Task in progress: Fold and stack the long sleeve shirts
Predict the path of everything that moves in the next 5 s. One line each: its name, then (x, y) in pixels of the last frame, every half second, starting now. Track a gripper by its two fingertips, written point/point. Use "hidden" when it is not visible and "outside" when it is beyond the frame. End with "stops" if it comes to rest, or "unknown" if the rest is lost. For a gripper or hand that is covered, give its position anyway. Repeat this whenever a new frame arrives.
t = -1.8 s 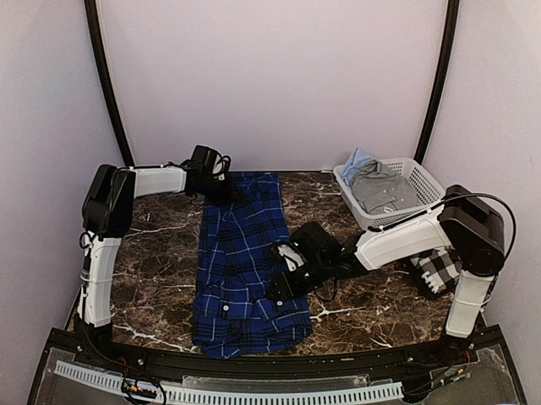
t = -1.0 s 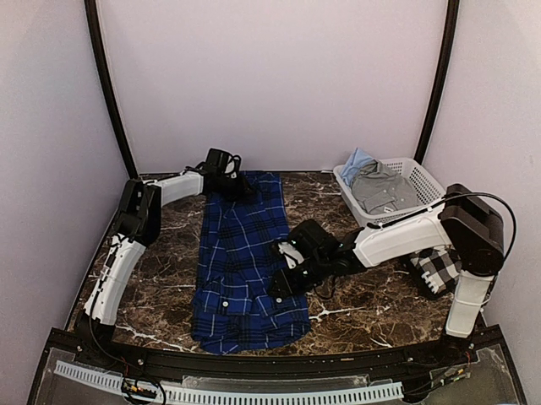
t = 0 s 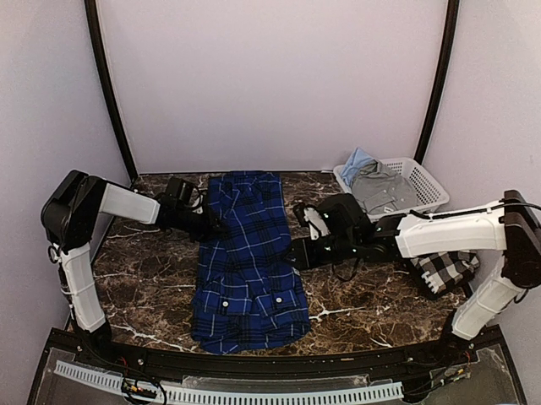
robot's left gripper: (224, 233)/(228, 230) (220, 235)/(224, 232) (200, 245)/(205, 241) (190, 287)/(197, 283) (186, 301)/(194, 296) (187, 307)/(195, 302) (189, 311)/(198, 305) (194, 312)/(203, 306) (198, 309)/(207, 304) stops
robot's right gripper: (282, 258)/(295, 255) (305, 232)/(326, 231) (322, 223)/(352, 224) (319, 262)/(341, 260) (308, 289)/(327, 289) (301, 303)/(316, 304) (295, 304)/(309, 306) (294, 303)/(307, 307) (288, 302)/(298, 306) (290, 304)/(296, 306) (293, 306)/(295, 307)

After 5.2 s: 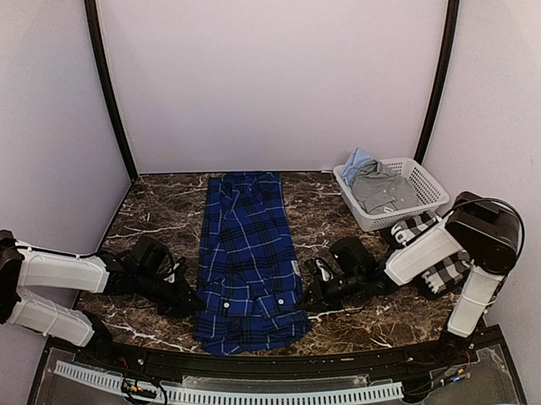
blue plaid shirt: (249, 268) (248, 269) (247, 265) (244, 250) (242, 233) (243, 218) (243, 216) (255, 237) stops
robot's left gripper: (201, 310)/(206, 307) (207, 310)/(208, 310) (209, 304)/(209, 304) (208, 274)/(208, 273) (213, 256)/(214, 256) (215, 230)/(215, 229) (211, 239)/(211, 239) (208, 265)/(208, 265) (207, 256)/(207, 255) (210, 254)/(210, 253) (214, 262)/(214, 262)
robot's right gripper: (295, 308)/(296, 308) (294, 311)/(294, 311) (290, 302)/(290, 302) (284, 270)/(284, 270) (278, 244)/(278, 244) (275, 224)/(275, 224) (278, 231)/(278, 231) (287, 262)/(287, 262) (287, 261)/(287, 261) (283, 247)/(283, 247) (289, 259)/(289, 259)

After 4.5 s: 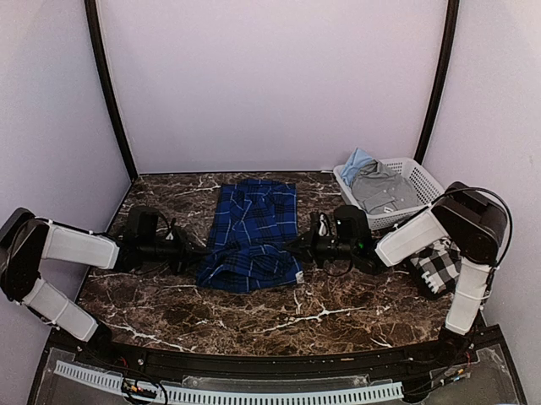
robot's left gripper: (210, 253)/(210, 253) (214, 263)/(214, 262) (212, 265)/(217, 252) (208, 257)/(219, 239) (208, 256)/(218, 243) (194, 253)/(204, 244) (200, 251)/(207, 246) (202, 251)/(208, 247) (198, 252)/(206, 247) (210, 249)/(212, 248) (212, 245)/(214, 244)
robot's right gripper: (283, 247)/(283, 247) (290, 260)/(290, 260) (289, 256)/(294, 263) (291, 250)/(299, 259) (287, 256)/(298, 260) (290, 257)/(302, 260) (287, 244)/(299, 245) (287, 251)/(299, 252) (287, 252)/(297, 252) (289, 251)/(293, 251) (298, 246)/(298, 246)

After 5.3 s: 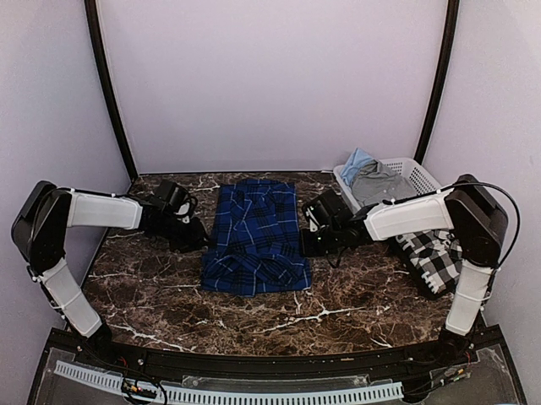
blue plaid shirt: (256, 240) (256, 240) (257, 239) (258, 237) (257, 236) (257, 236) (257, 236) (257, 236) (257, 234) (257, 231) (260, 227)
robot's left gripper: (202, 247)/(211, 243) (205, 255)/(211, 252) (211, 251)/(212, 251) (218, 242)/(218, 242) (207, 247)/(216, 243) (188, 237)/(203, 230) (190, 271)/(202, 267) (204, 273)/(215, 269) (219, 252)/(219, 252) (221, 228)/(221, 228) (215, 226)/(225, 218)
robot's right gripper: (300, 248)/(300, 248) (300, 248)/(300, 248) (300, 248)/(300, 248) (302, 248)/(302, 248) (295, 243)/(304, 243) (296, 241)/(310, 239) (294, 272)/(307, 268) (291, 275)/(300, 272) (292, 251)/(292, 251) (297, 221)/(297, 221) (298, 213)/(310, 213)

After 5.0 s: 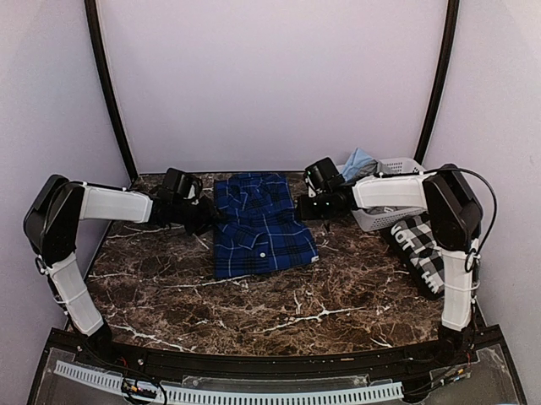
blue plaid shirt: (260, 227) (260, 227) (260, 227) (260, 227) (260, 227) (260, 227) (260, 227) (258, 228) (256, 234) (258, 246) (259, 255)
robot's left gripper: (215, 225)/(225, 217) (215, 205)/(227, 195) (212, 224)/(216, 221) (230, 255)/(234, 253) (246, 221)/(251, 218) (239, 212)/(246, 209) (232, 207)/(241, 203) (223, 237)/(232, 233) (220, 249)/(229, 245) (212, 259)/(222, 255) (198, 257)/(210, 252)
robot's right gripper: (298, 212)/(311, 212) (297, 204)/(307, 203) (294, 221)/(298, 221) (294, 218)/(298, 218) (296, 193)/(302, 193) (297, 209)/(304, 208) (292, 224)/(299, 223) (293, 243)/(299, 242) (291, 277)/(297, 275) (303, 274)/(312, 272) (299, 256)/(311, 255)

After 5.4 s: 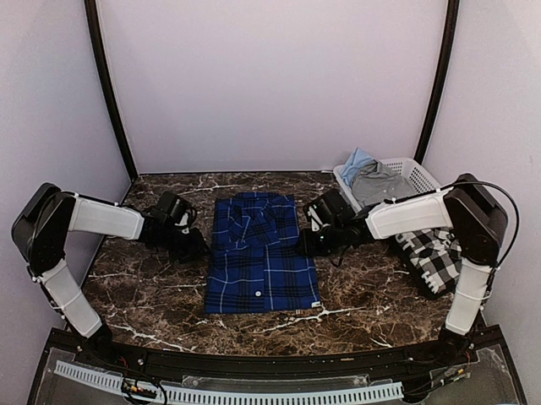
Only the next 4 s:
robot's left gripper: (200, 257)/(210, 252) (210, 251)/(216, 248) (211, 248)/(211, 248) (205, 249)/(205, 249) (201, 236)/(208, 232) (225, 258)/(232, 255) (218, 255)/(225, 252) (212, 259)/(220, 255) (196, 300)/(204, 297)
robot's right gripper: (295, 249)/(306, 249) (294, 245)/(298, 244) (293, 240)/(293, 240) (292, 239)/(301, 238) (299, 220)/(309, 219) (291, 246)/(299, 245) (290, 249)/(299, 249) (284, 278)/(293, 276) (294, 302)/(303, 300)

